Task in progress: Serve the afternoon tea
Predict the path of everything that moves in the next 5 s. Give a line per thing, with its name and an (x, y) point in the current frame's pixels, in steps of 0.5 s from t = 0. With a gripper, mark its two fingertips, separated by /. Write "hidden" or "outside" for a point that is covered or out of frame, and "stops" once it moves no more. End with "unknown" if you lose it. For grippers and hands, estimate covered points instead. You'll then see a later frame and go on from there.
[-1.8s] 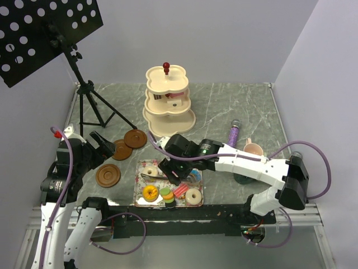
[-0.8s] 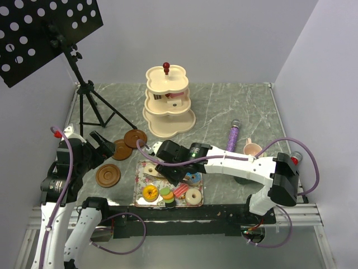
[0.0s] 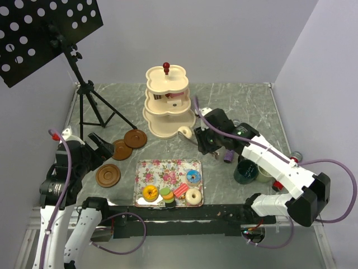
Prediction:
metal tongs: (198, 143) (202, 124) (196, 117) (192, 112) (190, 112) (190, 113) (196, 116) (205, 127) (194, 159) (177, 189) (173, 194)
small cream donut: (185, 132) (192, 115) hidden hidden hidden hidden hidden hidden hidden hidden hidden
robot's right gripper: (200, 149)/(207, 145) (203, 129)/(210, 127) (195, 121)/(201, 119) (191, 117)/(197, 115) (188, 117)/(195, 114) (187, 117)/(197, 114) (193, 122)/(202, 118) (204, 134)/(213, 131) (195, 167)/(202, 160) (181, 199)/(185, 187) (177, 202)/(181, 188)

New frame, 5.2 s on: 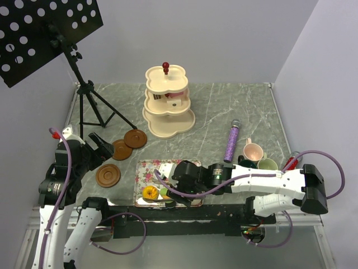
metal tongs: (172, 195) (172, 195) (172, 194) (176, 182) (184, 155) (183, 141) (176, 134) (170, 126) (165, 121) (166, 122) (169, 125)
orange glazed donut: (150, 193) (150, 192) (150, 191) (154, 175) (165, 143) (170, 132) hidden hidden hidden hidden hidden
robot's left gripper: (96, 157)/(113, 146) (96, 158)/(113, 146) (95, 158)/(113, 146) (95, 158)/(112, 146) (95, 158)/(112, 146) (96, 154)/(113, 143) (97, 151)/(116, 142) (99, 147)/(118, 138) stops
robot's right gripper: (177, 201)/(181, 188) (177, 202)/(181, 189) (177, 201)/(181, 189) (178, 196)/(181, 188) (192, 157)/(198, 152) (183, 143)/(189, 139) (173, 135)/(179, 131) (169, 130)/(175, 127) (166, 127)/(173, 124) (165, 129)/(175, 125) (167, 130)/(177, 125)

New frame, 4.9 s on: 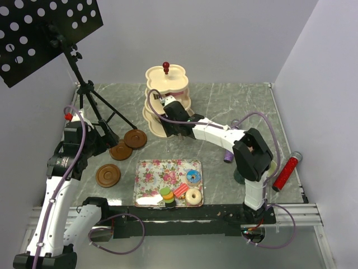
metal tongs: (168, 124) (174, 129) (187, 140) (203, 161) (207, 175) (209, 186) (208, 185) (207, 185) (205, 186) (205, 183) (206, 178)
blue glazed donut: (193, 177) (193, 177) (193, 177) (193, 177) (193, 177) (193, 177) (193, 177) (193, 177) (192, 177) (193, 174) (193, 168)
robot's left gripper: (99, 146)/(118, 137) (99, 146)/(117, 137) (98, 146)/(117, 137) (98, 152)/(116, 142) (99, 158)/(117, 149) stops
robot's right gripper: (167, 130)/(176, 126) (171, 135)/(181, 130) (186, 148)/(196, 143) (209, 175)/(220, 172) (212, 184)/(223, 182) (209, 189)/(220, 187) (208, 187)/(219, 184) (206, 191)/(217, 187) (205, 192)/(216, 188) stops

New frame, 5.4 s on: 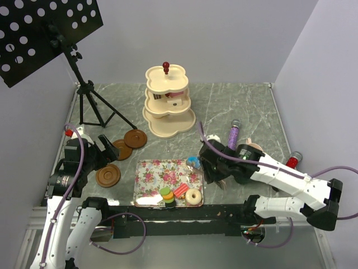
metal tongs: (206, 174) (204, 148) (198, 130) (193, 122) (190, 120) (190, 119) (189, 119) (192, 123) (197, 141) (200, 168) (203, 192)
blue glazed donut: (194, 164) (193, 137) (189, 122) (185, 117) (182, 116) stops
robot's right gripper: (206, 179)/(214, 175) (204, 151)/(212, 149) (199, 134)/(207, 133) (193, 128)/(200, 126) (190, 125)/(197, 123) (190, 125)/(198, 123) (188, 125)/(200, 122) (193, 128)/(203, 125) (197, 147)/(207, 143) (199, 179)/(211, 173) (203, 198)/(214, 190)

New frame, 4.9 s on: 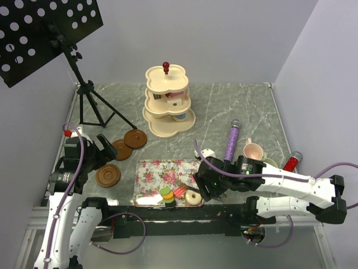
metal tongs: (203, 189) (200, 196) (197, 198) (197, 195) (197, 186) (194, 166) (181, 135) (170, 110) (168, 109) stops
pink striped cake slice: (181, 191) (181, 191) (180, 191) (181, 186) (183, 178) (178, 155) (166, 124) (157, 101) stops
robot's right gripper: (202, 195)/(214, 188) (198, 201)/(210, 192) (197, 205)/(209, 195) (197, 204)/(207, 196) (198, 192)/(205, 187) (195, 173)/(203, 169) (179, 129)/(187, 125) (171, 114)/(178, 110) (169, 113)/(176, 110) stops

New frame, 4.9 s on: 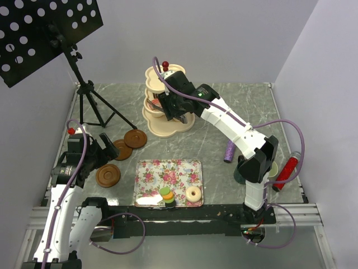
metal tongs: (167, 109) (167, 111) (166, 120) (182, 154) (209, 185) (211, 197) (210, 201) (209, 201) (208, 200) (204, 190) (197, 171)
cream donut: (194, 194) (194, 194) (194, 194) (194, 194) (194, 194) (194, 194) (194, 193) (194, 193) (193, 193) (190, 182) (185, 163)
robot's right gripper: (167, 115)/(178, 110) (166, 114)/(176, 109) (165, 122)/(175, 117) (184, 164)/(193, 157) (210, 192)/(220, 186) (211, 202)/(222, 195) (210, 206)/(221, 198) (209, 207)/(220, 199) (210, 206)/(218, 200) (207, 198)/(215, 193) (191, 165)/(199, 161)

